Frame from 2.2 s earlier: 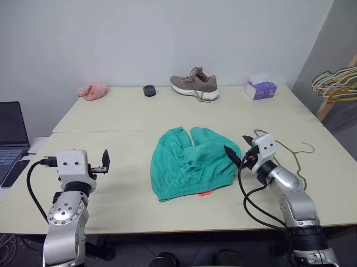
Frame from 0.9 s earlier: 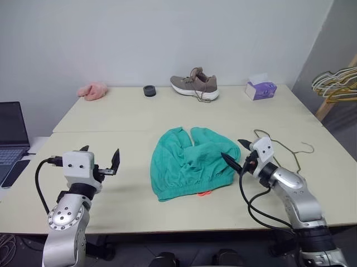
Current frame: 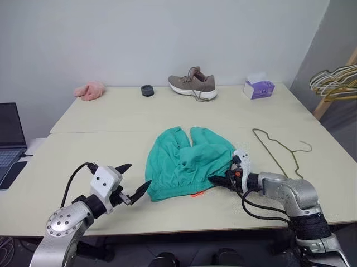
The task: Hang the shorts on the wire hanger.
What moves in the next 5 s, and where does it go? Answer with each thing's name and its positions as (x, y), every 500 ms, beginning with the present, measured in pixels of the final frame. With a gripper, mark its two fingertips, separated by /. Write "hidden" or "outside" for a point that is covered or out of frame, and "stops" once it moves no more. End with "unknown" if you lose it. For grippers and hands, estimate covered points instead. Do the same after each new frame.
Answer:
teal shorts: (189, 164) (191, 153) (193, 145) (194, 146) (193, 146) (193, 145) (193, 145) (191, 147) (188, 150) (188, 155) (192, 158)
olive green wire hanger: (284, 155) (282, 153) (279, 152) (276, 151) (274, 151) (274, 151) (274, 151) (273, 151) (269, 149) (265, 148) (265, 148)
left gripper: (132, 164)/(151, 180) (134, 168)/(153, 184) (136, 171)/(155, 187) (137, 174)/(154, 191) (139, 178)/(155, 197) (141, 174)/(158, 194) (138, 164)/(154, 184) (136, 155)/(148, 177) (140, 162)/(145, 176) (141, 177)/(141, 179) (142, 176)/(143, 178)
right gripper: (208, 178)/(223, 172) (218, 151)/(222, 149) (226, 139)/(228, 130) (227, 163)/(228, 139) (202, 190)/(202, 167) (198, 182)/(200, 170) (199, 173)/(199, 171) (201, 173)/(202, 170) (206, 174)/(207, 172) (214, 178)/(213, 173) (218, 195)/(213, 177)

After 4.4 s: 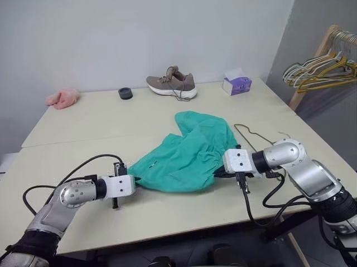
teal shorts: (187, 155) (191, 157) (194, 159) (186, 149) (179, 139) (164, 107) (148, 103) (157, 143) (165, 176) (163, 183) (165, 184)
olive green wire hanger: (265, 148) (265, 148) (264, 149) (267, 149) (270, 150) (263, 146) (245, 139) (255, 144) (263, 148) stops
left gripper: (141, 177)/(141, 179) (142, 176)/(142, 178) (143, 175)/(143, 178) (136, 149)/(136, 152) (129, 123)/(129, 126) (111, 80)/(111, 83) (107, 101)/(107, 105) (116, 170)/(117, 173) (124, 225)/(123, 232) (122, 222)/(115, 253) (148, 153)/(160, 177)
right gripper: (213, 175)/(213, 172) (217, 192)/(213, 176) (217, 203)/(213, 177) (214, 168)/(211, 153) (211, 134)/(210, 128) (199, 97)/(199, 95) (189, 114)/(189, 112) (204, 160)/(204, 158) (218, 201)/(215, 194) (224, 220)/(209, 189) (225, 146)/(239, 130)

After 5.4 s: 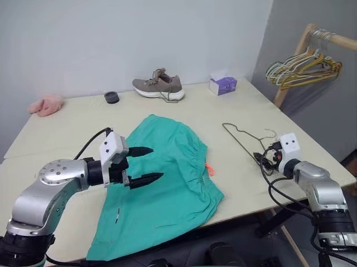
olive green wire hanger: (253, 145) (247, 145) (245, 145) (214, 141) (191, 141) (184, 142) (180, 142) (177, 147) (181, 157) (185, 162) (185, 166)
left gripper: (154, 150)/(164, 174) (156, 151)/(166, 175) (153, 156)/(163, 180) (138, 148)/(149, 164) (141, 157)/(151, 171) (152, 167)/(160, 180) (157, 175)/(159, 179) (150, 176)/(151, 178) (146, 174)/(147, 176) (151, 175)/(152, 177) (151, 174)/(152, 179)
right gripper: (253, 153)/(268, 146) (255, 157)/(266, 153) (259, 161)/(261, 159) (236, 140)/(237, 137) (214, 125)/(215, 123) (208, 124)/(208, 122) (206, 128)/(206, 123) (209, 149)/(210, 133) (217, 167)/(219, 143) (215, 170)/(216, 159) (217, 171)/(218, 168)

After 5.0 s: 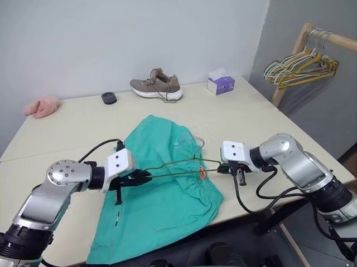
olive green wire hanger: (185, 166) (202, 159) (239, 156) (239, 159) (223, 159) (234, 162) (240, 166) (244, 170) (232, 169) (222, 166) (212, 152)
left gripper: (151, 174)/(152, 179) (134, 145)/(147, 160) (127, 156)/(140, 172) (128, 157)/(141, 174) (119, 163)/(132, 179) (126, 167)/(136, 185) (127, 168)/(136, 187) (123, 167)/(133, 184) (123, 166)/(134, 183) stops
right gripper: (217, 171)/(218, 168) (230, 175)/(230, 172) (261, 187)/(261, 186) (260, 192)/(261, 190) (246, 189)/(247, 187) (249, 195)/(250, 193) (252, 199)/(252, 198) (256, 204)/(257, 202) (248, 204)/(249, 202) (239, 199)/(239, 197) (220, 185)/(220, 183)

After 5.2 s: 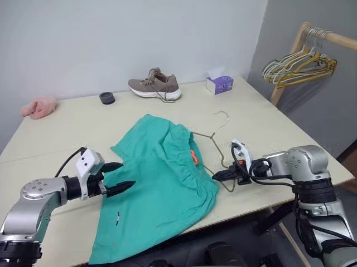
teal shorts: (153, 186) (152, 187) (150, 189) (148, 191) (146, 193) (144, 193) (143, 193) (149, 192) (163, 194) (167, 198) (167, 200)
olive green wire hanger: (208, 147) (195, 146) (180, 147) (173, 153) (169, 154) (168, 149) (167, 143) (166, 137) (165, 133) (165, 141) (162, 155)
left gripper: (124, 165)/(136, 181) (130, 148)/(142, 167) (139, 129)/(149, 152) (142, 140)/(148, 164) (146, 160)/(148, 166) (145, 163)/(146, 165) (143, 161)/(143, 163) (144, 160)/(144, 162) (147, 163)/(148, 165) (143, 173)/(143, 175) (136, 182)/(136, 183)
right gripper: (212, 179)/(213, 177) (212, 169)/(213, 166) (211, 160)/(211, 158) (206, 159)/(206, 157) (205, 157)/(205, 154) (200, 169)/(205, 161) (195, 184)/(204, 170) (198, 178)/(206, 169) (210, 160)/(211, 159) (213, 160)/(214, 158) (213, 163)/(214, 161)

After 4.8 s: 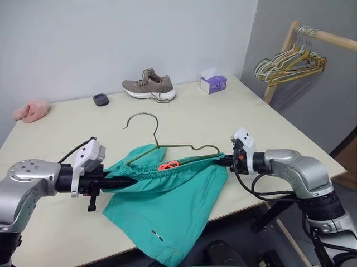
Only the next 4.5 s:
teal shorts: (167, 200) (167, 200) (168, 200) (170, 199) (173, 200) (175, 201) (177, 202) (192, 198) (217, 189) (241, 181)
olive green wire hanger: (163, 153) (160, 159) (160, 166) (161, 168) (166, 169) (168, 170) (171, 172) (194, 163) (229, 151) (264, 139)
left gripper: (137, 180)/(137, 182) (135, 184)/(135, 185) (131, 184)/(131, 186) (130, 184)/(130, 186) (139, 188)/(139, 190) (142, 189)/(142, 191) (145, 190)/(145, 192) (154, 180)/(156, 185) (164, 162)/(170, 174) (175, 144)/(184, 163)
right gripper: (213, 162)/(214, 161) (214, 164)/(214, 162) (217, 168)/(218, 166) (215, 165)/(215, 163) (210, 165)/(211, 163) (209, 171)/(210, 169) (208, 177)/(208, 175) (225, 176)/(225, 174) (252, 174)/(253, 172) (280, 171)/(281, 170)

